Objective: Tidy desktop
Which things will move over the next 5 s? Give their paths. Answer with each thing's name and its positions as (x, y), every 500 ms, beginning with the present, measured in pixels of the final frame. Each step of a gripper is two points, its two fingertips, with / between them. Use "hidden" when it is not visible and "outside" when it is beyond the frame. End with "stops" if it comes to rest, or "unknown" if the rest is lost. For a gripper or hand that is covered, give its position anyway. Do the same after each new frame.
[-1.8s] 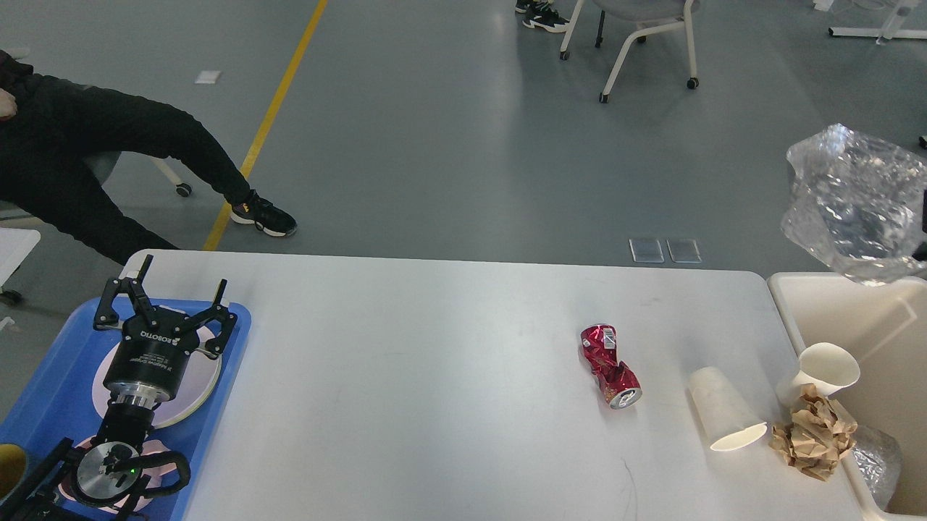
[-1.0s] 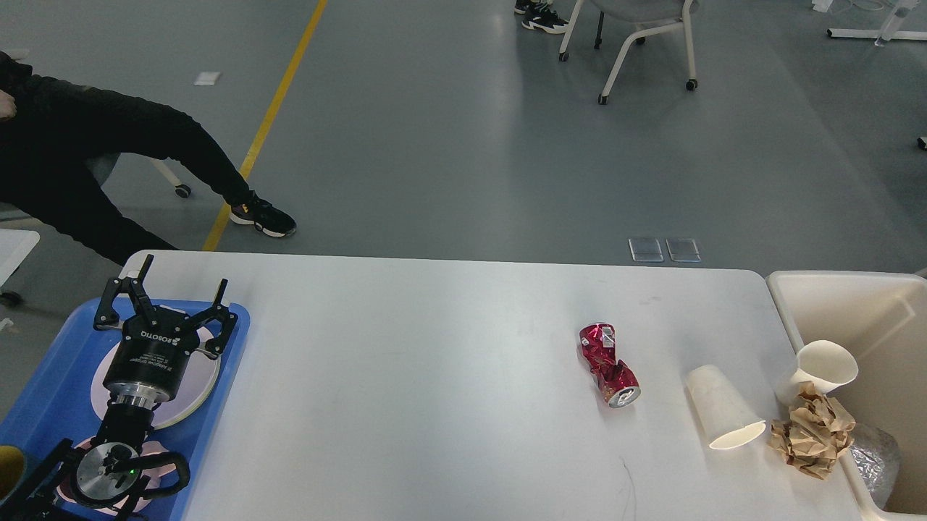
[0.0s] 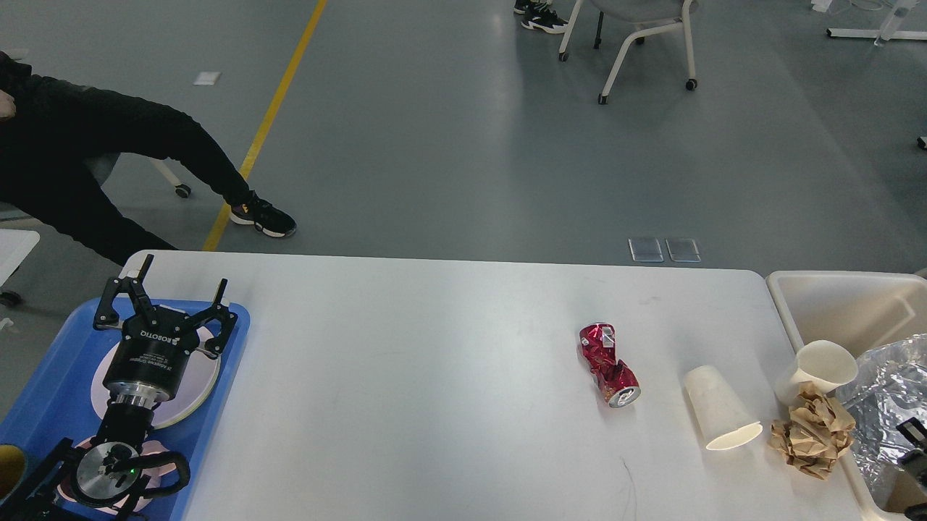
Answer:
crumpled foil tray: (888, 405) (874, 461) stops
robot's right gripper: outside outside outside outside (758, 222)/(839, 233) (710, 262)/(803, 264) (712, 277)/(806, 280) (657, 287)/(727, 301) (618, 350)/(666, 355) (589, 348)/(636, 354) (590, 364)/(638, 371)

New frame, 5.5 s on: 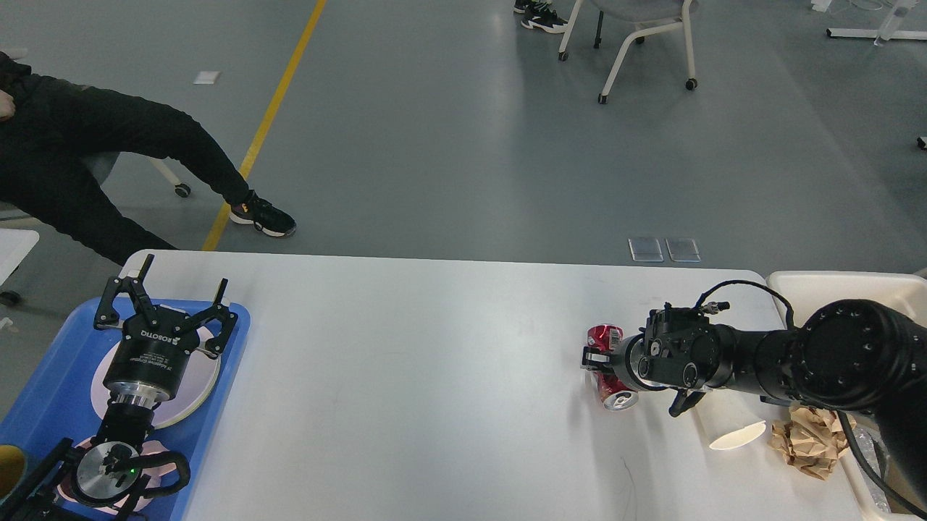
crushed red can: (611, 368) (643, 343) (675, 318) (730, 311) (849, 282) hidden (921, 428) (916, 426) (889, 439) (859, 454) (859, 454)
robot's right gripper: (607, 369)/(607, 369) (616, 371)/(616, 371) (659, 320)/(659, 320) (720, 316)/(720, 316) (856, 277)/(856, 277) outside outside (895, 433)/outside (891, 416)/outside outside (828, 245)/(899, 274)

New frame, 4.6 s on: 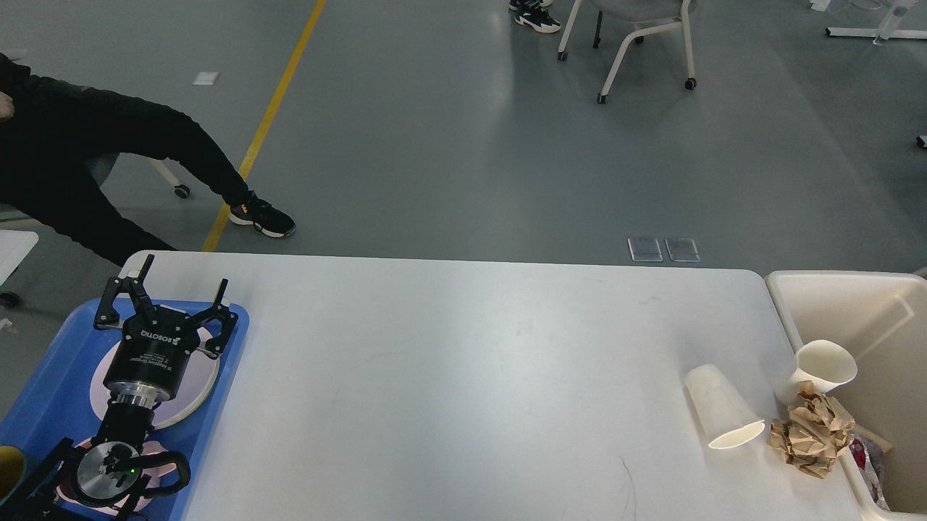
robot's right gripper: outside (785, 238)/(857, 262) (747, 275)/(836, 290) (773, 288)/(862, 299) (790, 290)/(875, 292) (736, 342)/(799, 354) (722, 368)/(777, 377) (691, 389)/(741, 395) (688, 399)/(738, 404) (694, 412)/(715, 414) (706, 399)/(706, 399)

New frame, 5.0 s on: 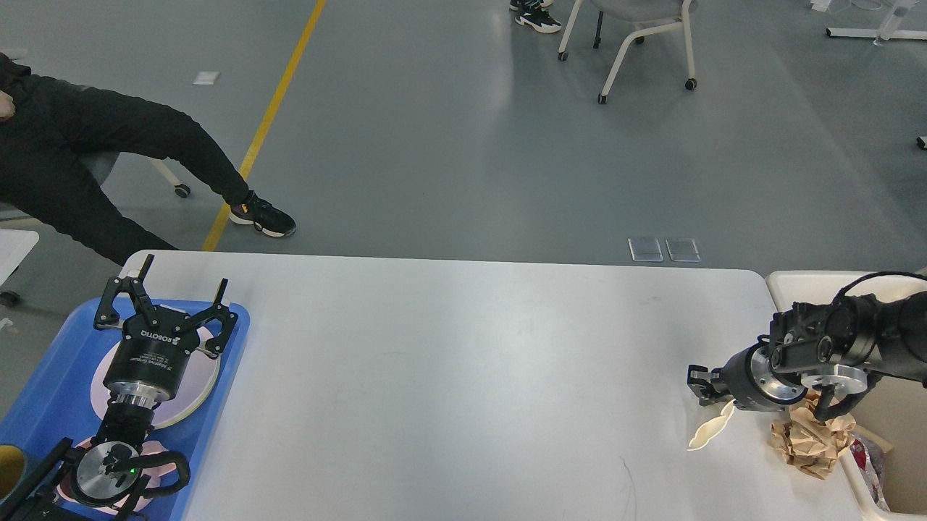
white paper cup: (708, 405) (713, 332) (794, 316) (916, 325) hidden (902, 479) (896, 468) (873, 436) (845, 396) (841, 389) (839, 385)
robot's right gripper: (706, 399)/(706, 399) (709, 326)/(709, 326) (788, 312)/(788, 312) outside outside outside (919, 415)/outside (922, 413)/outside outside (812, 271)/(891, 295) (795, 307)/(890, 314)

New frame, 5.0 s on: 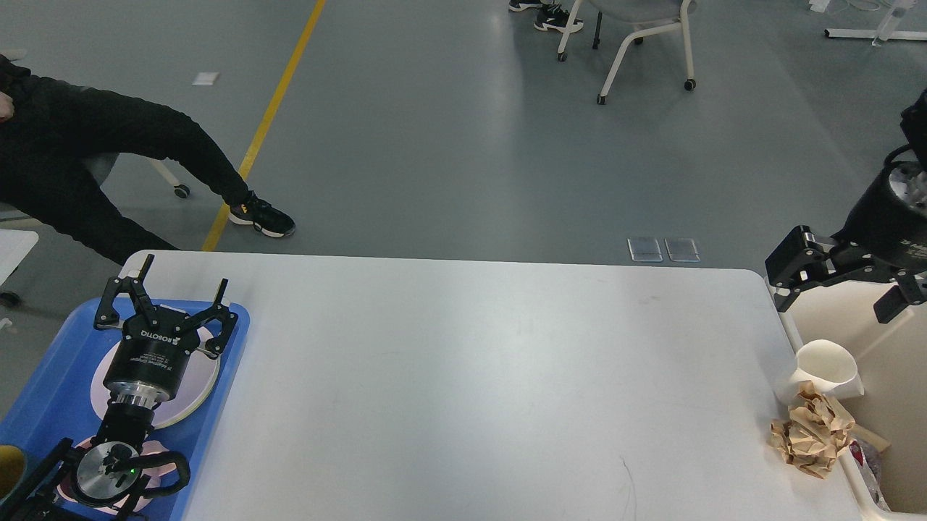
white paper cup: (818, 372) (818, 372) (818, 372) (818, 372) (818, 372) (818, 372) (814, 361) (809, 344) (815, 320) (872, 299) (920, 378)
robot's right gripper: (792, 305)/(886, 312) (806, 308)/(900, 330) (848, 314)/outside (853, 360)/(925, 396) (830, 366)/(896, 404) (832, 388)/(846, 397) (849, 389)/(849, 389) (840, 369)/(840, 369) (861, 310)/(861, 310) outside outside

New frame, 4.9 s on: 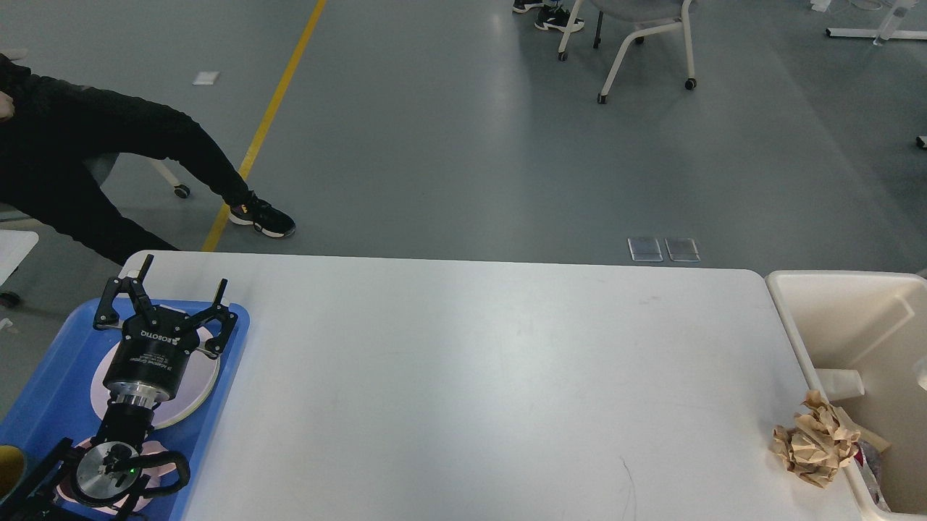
white paper cup: (921, 373) (905, 416) (890, 443) (877, 459) (866, 439) (854, 419) (848, 408) (847, 407) (847, 407) (847, 407) hidden
robot's right gripper: outside outside (909, 431)/outside (920, 422)/outside (912, 334)/outside (755, 286)/(828, 304) (731, 319)/(817, 327) (776, 324)/(866, 339) (793, 373)/(873, 400) (803, 409)/(877, 441) (782, 432)/(849, 465)

